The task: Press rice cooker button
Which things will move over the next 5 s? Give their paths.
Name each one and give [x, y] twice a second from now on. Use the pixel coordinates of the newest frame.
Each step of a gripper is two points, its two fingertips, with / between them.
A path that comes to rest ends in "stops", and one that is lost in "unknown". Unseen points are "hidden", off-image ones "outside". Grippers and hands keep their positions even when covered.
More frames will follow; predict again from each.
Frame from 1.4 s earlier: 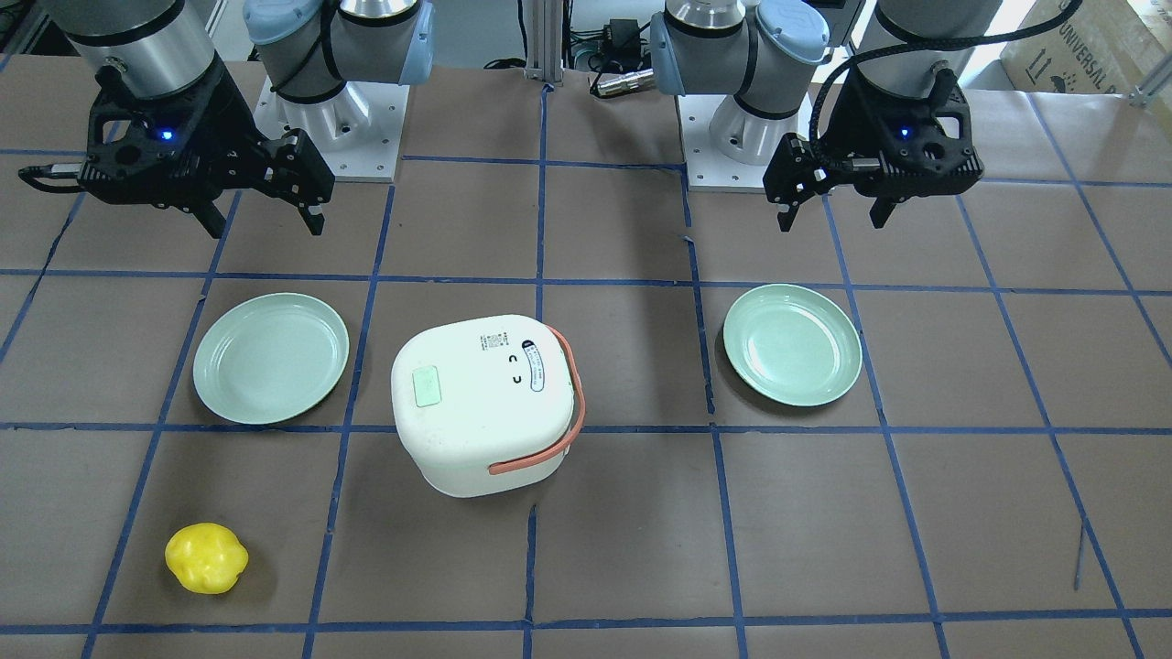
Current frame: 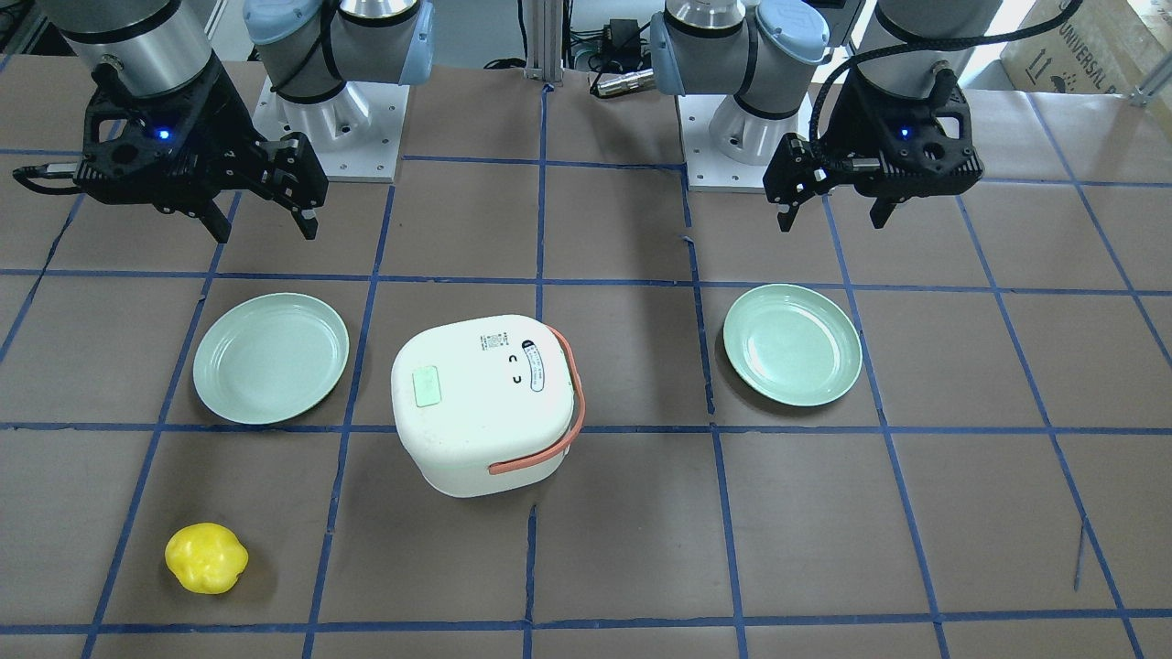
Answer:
robot's right gripper: [311, 233]/[223, 237] [302, 261]/[278, 263] [353, 321]/[353, 321] [378, 379]/[378, 379] [415, 384]/[415, 384] [422, 393]/[422, 393] [427, 387]/[427, 388] stops

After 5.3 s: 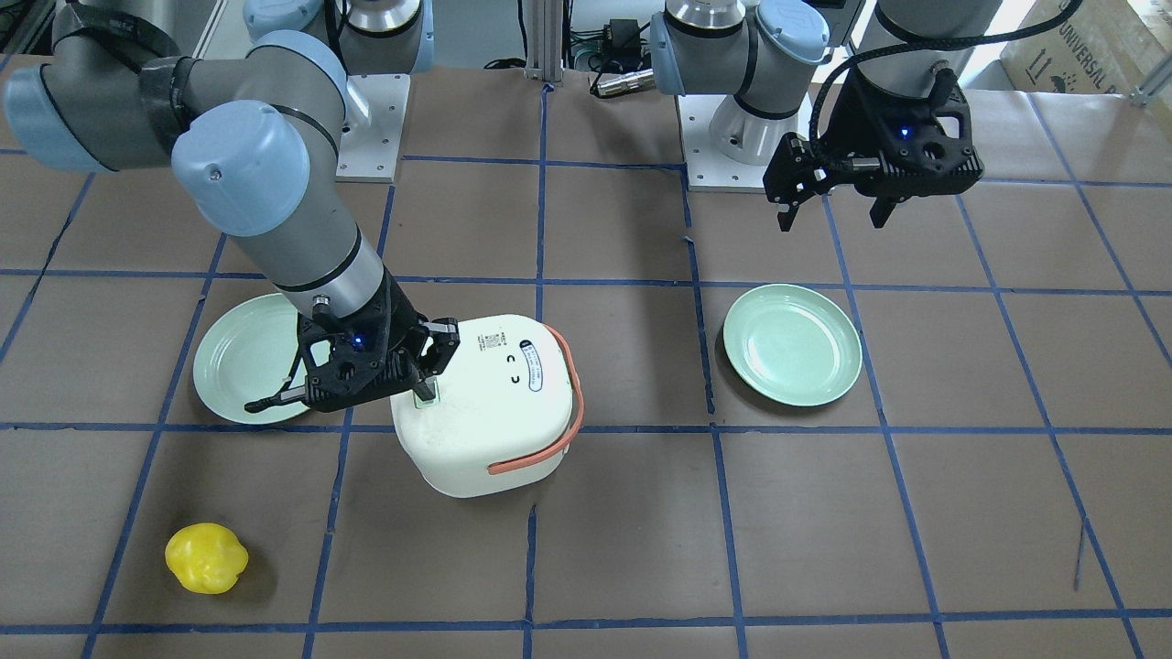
robot's right gripper: [430, 389]/[429, 390] [430, 392]/[430, 392] [430, 390]/[423, 391] [441, 344]/[382, 360] [391, 294]/[299, 312] [306, 261]/[207, 269] [267, 236]/[156, 239] [260, 231]/[145, 234] [269, 245]/[156, 250] [301, 222]/[200, 229] [300, 218]/[199, 225]

